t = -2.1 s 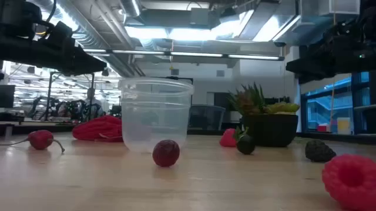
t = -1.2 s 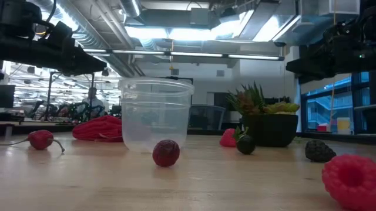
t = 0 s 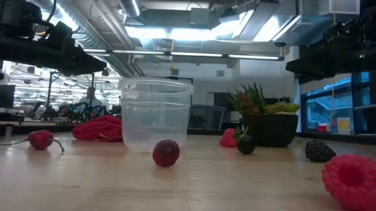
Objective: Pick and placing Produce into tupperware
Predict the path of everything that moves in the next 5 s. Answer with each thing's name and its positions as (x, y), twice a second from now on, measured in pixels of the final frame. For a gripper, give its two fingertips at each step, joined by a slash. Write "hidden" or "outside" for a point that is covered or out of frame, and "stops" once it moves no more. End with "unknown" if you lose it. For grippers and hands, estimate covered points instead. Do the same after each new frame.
robot's left gripper: (103, 69)/(106, 66) (103, 69)/(106, 65) (103, 69)/(106, 66) (103, 69)/(106, 65) (103, 69)/(106, 65) (104, 58)/(107, 51) (105, 83)/(108, 77) (114, 104)/(118, 102) (120, 121)/(123, 121) (117, 133)/(119, 135) (117, 134)/(119, 136)
robot's right gripper: (287, 69)/(286, 71) (287, 68)/(286, 71) (287, 68)/(286, 71) (287, 67)/(286, 70) (287, 67)/(286, 70) (287, 67)/(286, 71) (287, 60)/(286, 64) (287, 58)/(286, 62) (287, 65)/(286, 68) stops

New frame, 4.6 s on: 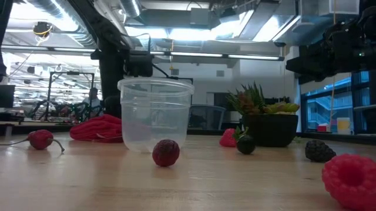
black cherry: hidden hidden hidden hidden (144, 79) hidden (284, 146) (282, 146) stops
robot's left gripper: (117, 134)/(119, 137) (118, 134)/(119, 136) (121, 134)/(121, 135) (132, 112)/(133, 112) (153, 76)/(152, 75) (154, 81)/(154, 81) (153, 58)/(153, 58) (138, 62)/(136, 53) (124, 60)/(115, 41) (72, 82)/(60, 70) (48, 129)/(37, 129)
robot's right gripper: (287, 67)/(286, 70) (287, 67)/(286, 70) (287, 67)/(286, 70) (287, 67)/(286, 70) (287, 66)/(286, 70) (287, 66)/(286, 70) (292, 48)/(288, 53) (291, 60)/(287, 64) (290, 65)/(287, 68) stops

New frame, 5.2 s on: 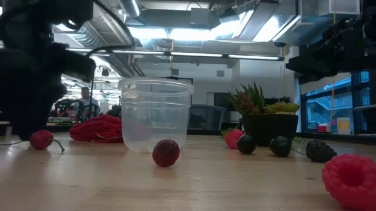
red cherry: hidden hidden hidden hidden hidden (157, 96) (156, 100) (152, 107) (146, 127) (142, 140) (142, 140)
robot's left gripper: (38, 139)/(27, 142) (38, 145)/(31, 148) (37, 146)/(34, 147) (77, 101)/(75, 100) (155, 43)/(155, 41) (157, 97)/(156, 95) (157, 109)/(156, 108) (157, 108)/(155, 106) (142, 51)/(136, 38) (83, 64)/(69, 51) (70, 115)/(56, 109)

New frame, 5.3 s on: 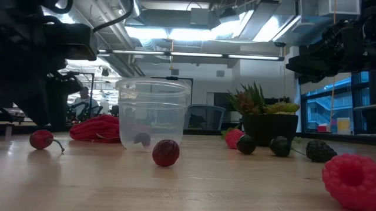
red cherry: (42, 139) (43, 140) (45, 140) (68, 129) (107, 109) (146, 90) (151, 102) (147, 116) (137, 136) (131, 138) (131, 138)
robot's left gripper: (62, 130)/(47, 126) (58, 149)/(46, 149) (49, 153)/(41, 154) (54, 147)/(51, 147) (138, 57)/(136, 56) (162, 84)/(161, 83) (159, 109)/(157, 109) (159, 110)/(156, 109) (150, 74)/(143, 66) (74, 47)/(59, 29) outside

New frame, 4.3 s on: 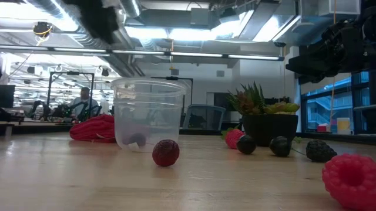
dark berry: hidden hidden hidden hidden hidden hidden hidden (110, 69) (129, 81) (148, 92) (148, 97)
robot's left gripper: (110, 43)/(101, 26) (25, 78)/outside outside outside outside outside (23, 117)/(14, 116) (124, 68)/(121, 63) (153, 61)/(151, 56) (149, 101)/(147, 100) (150, 102)/(148, 100)

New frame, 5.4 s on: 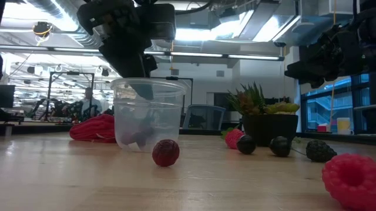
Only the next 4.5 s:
dark berry: (146, 129) (163, 137) (166, 139) stops
robot's left gripper: (150, 101)/(145, 97) (107, 70)/(98, 59) (28, 71)/(17, 64) outside outside outside outside (1, 115)/(1, 114) (119, 47)/(119, 44) (149, 85)/(148, 83)

